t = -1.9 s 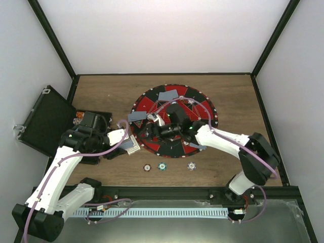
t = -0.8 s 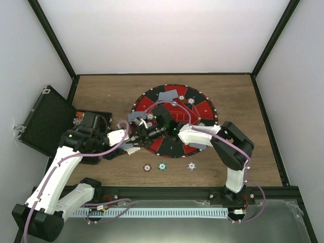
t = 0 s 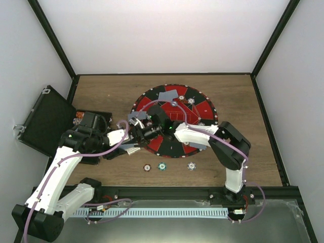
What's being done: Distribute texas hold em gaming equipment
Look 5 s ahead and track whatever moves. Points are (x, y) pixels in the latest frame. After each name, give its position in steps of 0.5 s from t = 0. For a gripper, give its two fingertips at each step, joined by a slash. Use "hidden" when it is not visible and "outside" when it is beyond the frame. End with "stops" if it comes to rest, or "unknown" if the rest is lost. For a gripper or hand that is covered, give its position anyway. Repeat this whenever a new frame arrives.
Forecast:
black four playing card: (126, 144) (128, 144) (134, 142) (138, 140) (151, 125) hidden hidden (163, 118) stops
robot's right gripper: (122, 143)/(128, 146) (125, 142)/(129, 145) (132, 138)/(135, 140) (138, 137)/(138, 137) (154, 120)/(154, 120) (161, 98)/(161, 98) (163, 112)/(163, 112) (157, 127)/(164, 115) (153, 117)/(167, 107) (148, 122)/(158, 122) (132, 139)/(138, 141)

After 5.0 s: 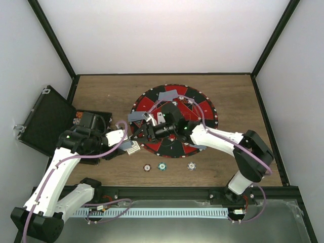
ace of spades playing card: (123, 145) (123, 145) (124, 144) (131, 141) (139, 135) hidden hidden hidden hidden (170, 121) (170, 121)
robot's right gripper: (131, 139)/(138, 142) (122, 144)/(128, 147) (120, 144)/(125, 147) (129, 140)/(132, 143) (139, 135)/(139, 135) (163, 103)/(163, 103) (168, 107)/(168, 107) (166, 117)/(169, 113) (163, 132)/(171, 119) (161, 106)/(175, 101) (161, 117)/(173, 118)

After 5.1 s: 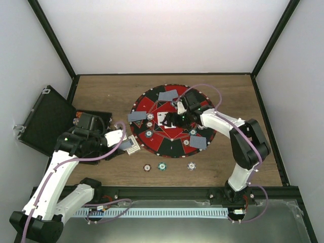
five of hearts playing card: (123, 145) (123, 145) (123, 145) (123, 145) (123, 145) (123, 145) (126, 144) (132, 140) (146, 123) (165, 99) hidden
robot's right gripper: (163, 123)/(175, 125) (163, 127)/(173, 130) (160, 120)/(169, 123) (145, 130)/(154, 133) (129, 143)/(136, 146) (118, 144)/(124, 148) (125, 142)/(130, 145) (131, 140)/(133, 141) (145, 128)/(145, 128) (171, 100)/(171, 100) (177, 108)/(177, 108)

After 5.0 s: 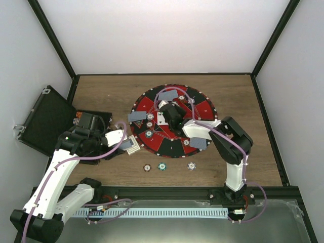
blue-backed playing card: (123, 145) (123, 145) (123, 145) (123, 145) (123, 145) (123, 145) (123, 145) (126, 142) (133, 137) (157, 121) (179, 109)
robot's right gripper: (176, 109)/(176, 109) (172, 124)/(175, 119) (160, 121)/(174, 109) (143, 118)/(155, 117) (128, 138)/(136, 139) (122, 143)/(129, 146) (119, 143)/(125, 147) (124, 141)/(129, 143) (132, 137)/(133, 137) (153, 122)/(153, 122) (181, 110)/(181, 110)

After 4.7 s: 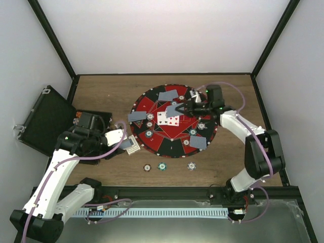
deck of blue-backed cards: (122, 145) (122, 145) (122, 145) (122, 145) (122, 145) (122, 145) (122, 145) (122, 145) (122, 145) (121, 151) (119, 159)
blue-backed playing card: (175, 110) (181, 108) (183, 111) stops
blue-backed playing card: (123, 145) (123, 145) (123, 145) (123, 145) (123, 145) (123, 145) (123, 145) (127, 142) (134, 138) (159, 123) (183, 112)
robot's left gripper: (121, 139)/(124, 152) (121, 139)/(124, 152) (121, 139)/(124, 152) (121, 139)/(124, 152) (121, 139)/(124, 152) (121, 139)/(125, 151) (121, 139)/(124, 152) (121, 139)/(124, 152) (121, 139)/(124, 152) (120, 147)/(123, 159) (120, 154)/(122, 166)
robot's right gripper: (175, 110)/(175, 110) (181, 108)/(181, 108) (185, 111)/(189, 113) (184, 99)/(194, 102) (133, 123)/(143, 126) (123, 139)/(132, 141) (118, 144)/(125, 147) (125, 141)/(131, 143) (134, 137)/(135, 138) (157, 123)/(157, 123) (188, 110)/(188, 110)

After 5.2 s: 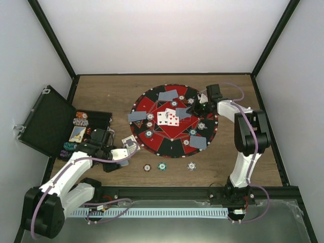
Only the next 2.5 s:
robot's left gripper: (119, 156)/(121, 168) (121, 154)/(122, 169) (119, 149)/(120, 168) (114, 113)/(127, 128) (104, 116)/(121, 121) (94, 118)/(112, 118)
robot's right gripper: (187, 112)/(187, 112) (187, 115)/(188, 116) (186, 109)/(197, 114) (204, 98)/(220, 105) (220, 112)/(237, 119) (224, 113)/(242, 120)

